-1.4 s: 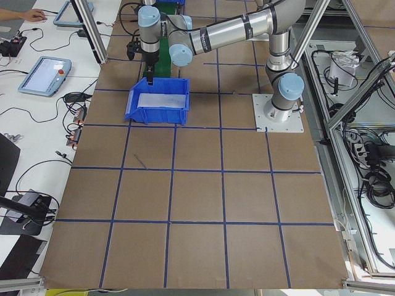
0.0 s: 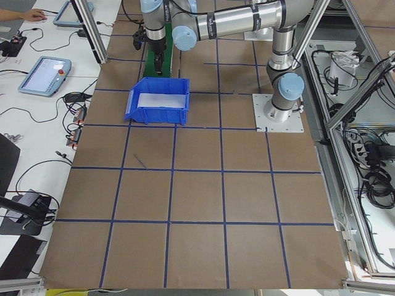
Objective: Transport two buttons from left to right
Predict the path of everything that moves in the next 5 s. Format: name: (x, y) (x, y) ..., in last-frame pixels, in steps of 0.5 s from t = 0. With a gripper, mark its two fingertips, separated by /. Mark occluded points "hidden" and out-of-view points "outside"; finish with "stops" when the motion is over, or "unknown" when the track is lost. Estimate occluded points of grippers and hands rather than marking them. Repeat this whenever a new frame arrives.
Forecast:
robot's left gripper: (160, 75)/(162, 62) (160, 74)/(162, 61) (161, 73)/(162, 60) (161, 73)/(163, 61) (161, 74)/(163, 62) (159, 67)/(161, 55) (160, 57)/(162, 45) stops

